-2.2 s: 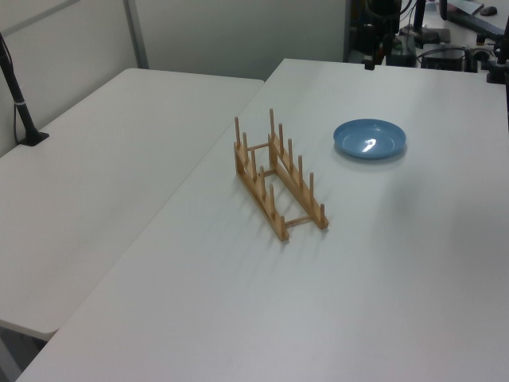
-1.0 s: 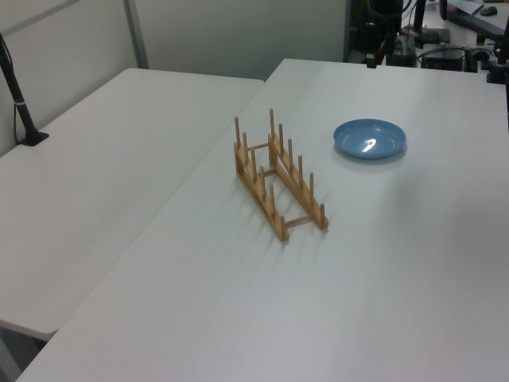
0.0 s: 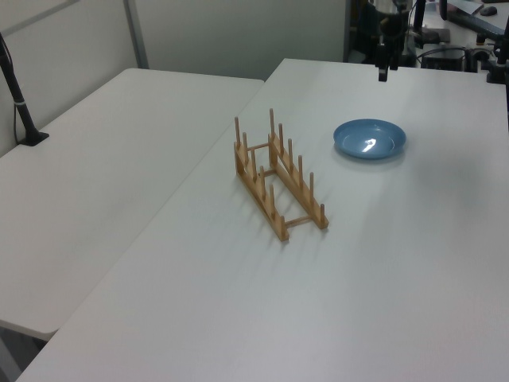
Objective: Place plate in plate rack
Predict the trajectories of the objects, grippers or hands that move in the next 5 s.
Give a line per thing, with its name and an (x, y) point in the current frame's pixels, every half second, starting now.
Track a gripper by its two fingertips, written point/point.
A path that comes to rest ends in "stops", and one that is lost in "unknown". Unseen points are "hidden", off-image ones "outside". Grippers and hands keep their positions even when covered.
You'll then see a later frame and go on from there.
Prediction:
blue plate: (370, 138) (370, 138) (370, 138) (370, 138) (370, 138) (360, 138) (356, 130) (347, 89) (325, 54) (293, 36) (284, 54)
gripper: (394, 71)/(383, 82) (390, 96)/(383, 105) (381, 109)/(375, 119) (379, 115)/(374, 122) (377, 120)/(373, 126) (367, 123)/(366, 124) (364, 113)/(364, 114) (361, 62)/(360, 62) (337, 26)/(337, 27) (307, 12)/(307, 13) (299, 25)/(299, 26)

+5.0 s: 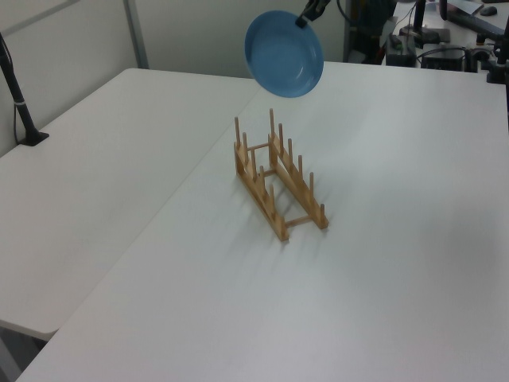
blue plate: (284, 54) (283, 61) (277, 78) (278, 93) (282, 100) (286, 111) (289, 126) (292, 141) stops
gripper: (300, 25)/(299, 26) (298, 25)/(297, 27) (292, 40)/(292, 41) (292, 52)/(292, 54) (295, 58)/(295, 60) (297, 70)/(297, 72) (295, 81)/(294, 84) (295, 79)/(291, 98) (299, 69)/(287, 103) (300, 61)/(278, 83) (333, 65)/(307, 74)

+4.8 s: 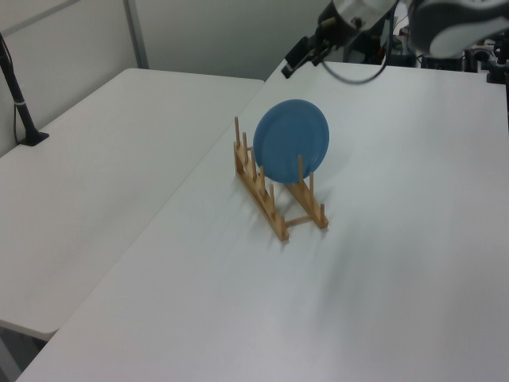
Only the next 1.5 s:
gripper: (313, 64)/(287, 75) (361, 63)/(340, 76) (386, 51)/(375, 65) (395, 51)/(384, 62)

